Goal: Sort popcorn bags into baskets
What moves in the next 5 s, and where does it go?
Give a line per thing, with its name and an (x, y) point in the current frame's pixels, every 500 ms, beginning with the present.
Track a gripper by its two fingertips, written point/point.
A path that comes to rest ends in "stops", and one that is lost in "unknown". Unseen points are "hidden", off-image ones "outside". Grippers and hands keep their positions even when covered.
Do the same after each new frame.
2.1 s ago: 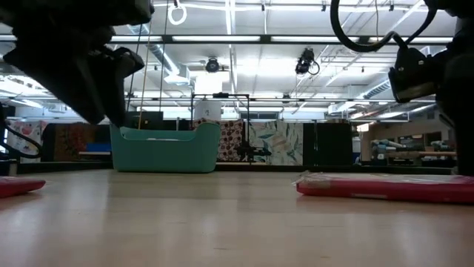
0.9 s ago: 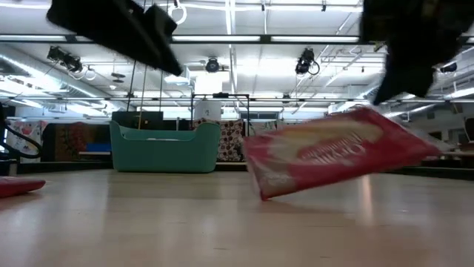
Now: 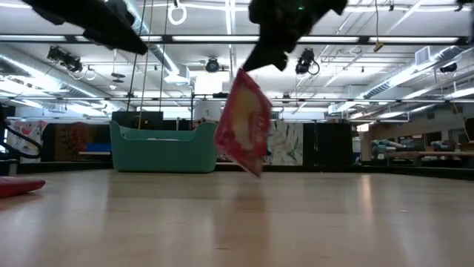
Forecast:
red popcorn bag: (244, 122) (186, 101) (168, 97) (166, 111) (165, 109) (167, 105) (170, 112) (165, 131) (157, 138) stops
robot's left gripper: (145, 49)/(128, 35) (126, 43)/(114, 26) (120, 11)/outside (125, 11)/outside (135, 15)/outside (133, 14)/outside (135, 15)/outside (141, 21)/(140, 0) (140, 47)/(138, 33) (141, 67)/(134, 56) (152, 60)/(148, 48)
robot's right gripper: (244, 69)/(244, 69) (189, 43)/(189, 43) (172, 53)/(172, 53) (171, 85)/(171, 85) (169, 68)/(169, 68) (175, 69)/(175, 70) (174, 63)/(174, 63) (198, 117)/(198, 117) (217, 110)/(218, 111) (255, 72)/(255, 75) (292, 87)/(289, 90)

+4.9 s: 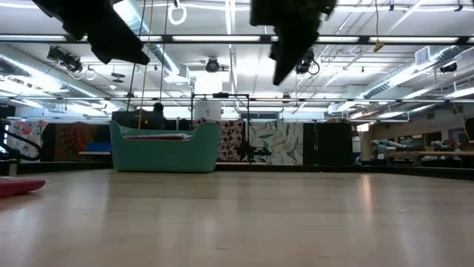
red popcorn bag: (7, 187) (7, 187) (7, 187) (7, 187) (14, 188) (30, 191) (80, 194) (106, 196) (115, 197) (121, 177) (122, 142)
robot's left gripper: (148, 62)/(143, 49) (148, 66)/(143, 49) outside outside outside outside (112, 175)/(74, 199) (130, 172)/(93, 192) (143, 163)/(106, 186) (134, 175)/(98, 197) (171, 129)/(136, 160)
robot's right gripper: (277, 80)/(275, 83) (369, 98)/(364, 101) (400, 78)/(394, 82) (378, 75)/(373, 77) (368, 79)/(364, 81) (360, 82)/(356, 84) (319, 63)/(316, 68) (291, 116)/(288, 119) (231, 179)/(232, 179) (218, 199)/(219, 198) (209, 194)/(210, 193)

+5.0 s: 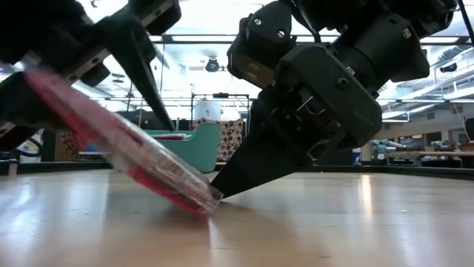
red popcorn bag: (122, 142) (127, 122) (150, 73) (156, 88) (161, 119) (161, 129) stops
robot's left gripper: (171, 129)/(136, 160) (139, 158)/(130, 165) (147, 76)/(144, 78) (160, 86)/(159, 87) (165, 117)/(165, 118) (170, 116)/(168, 122) (191, 86)/(188, 84) (194, 71)/(184, 59) (192, 69)/(180, 58) (192, 69)/(181, 57) (185, 72)/(172, 60)
robot's right gripper: (209, 194)/(210, 193) (213, 194)/(214, 194) (257, 127)/(257, 127) (259, 136)/(259, 135) (261, 137)/(262, 136) (267, 136)/(267, 135) (319, 130)/(317, 129) outside outside outside (462, 169)/(461, 170)

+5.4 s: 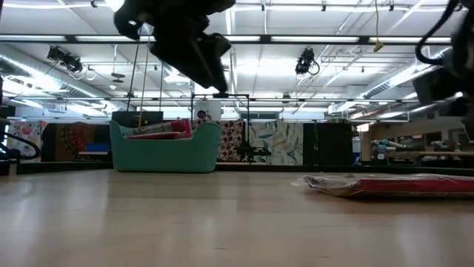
red popcorn bag: (400, 186) (386, 186) (373, 185) (362, 185) (362, 185) (363, 186) (342, 159) (199, 76) (219, 65) (216, 88) (205, 103)
robot's left gripper: (223, 90)/(210, 87) (252, 127)/(240, 130) (248, 153)/(235, 159) (254, 152)/(230, 166) (277, 169)/(253, 193) (272, 176)/(260, 188) (262, 134)/(261, 134) (221, 24)/(221, 24) (206, 27)/(206, 27) (206, 54)/(207, 55) (191, 78)/(191, 79)
robot's right gripper: outside outside (464, 172)/(445, 168) (407, 147)/(397, 145) (397, 141)/(388, 141) (398, 143)/(389, 143) (413, 143)/(401, 144) (404, 122)/(396, 124) (397, 117)/(389, 119) (395, 115)/(388, 117) (394, 113)/(387, 116)

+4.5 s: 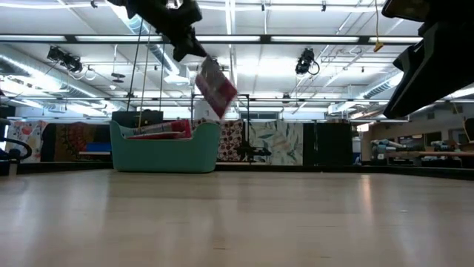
red popcorn bag: (216, 88) (205, 103) (186, 115) (176, 116) (168, 120) (164, 126) (161, 132) stops
robot's left gripper: (206, 54)/(207, 55) (191, 78)/(191, 79) (168, 94)/(168, 94) (148, 102)/(148, 102) (138, 104)/(137, 105) (142, 95)/(140, 96) (170, 43)/(168, 38) (169, 45)/(168, 39) (144, 37)/(143, 34) (128, 41)/(128, 39) (131, 60)/(131, 60)
robot's right gripper: (395, 115)/(388, 117) (394, 113)/(387, 116) (395, 112)/(387, 115) (393, 109)/(386, 113) (393, 107)/(385, 112) (386, 99)/(381, 104) (369, 51)/(366, 58) (359, 20)/(356, 27) (359, 46)/(357, 52) (365, 47)/(363, 52) (361, 66)/(362, 72)

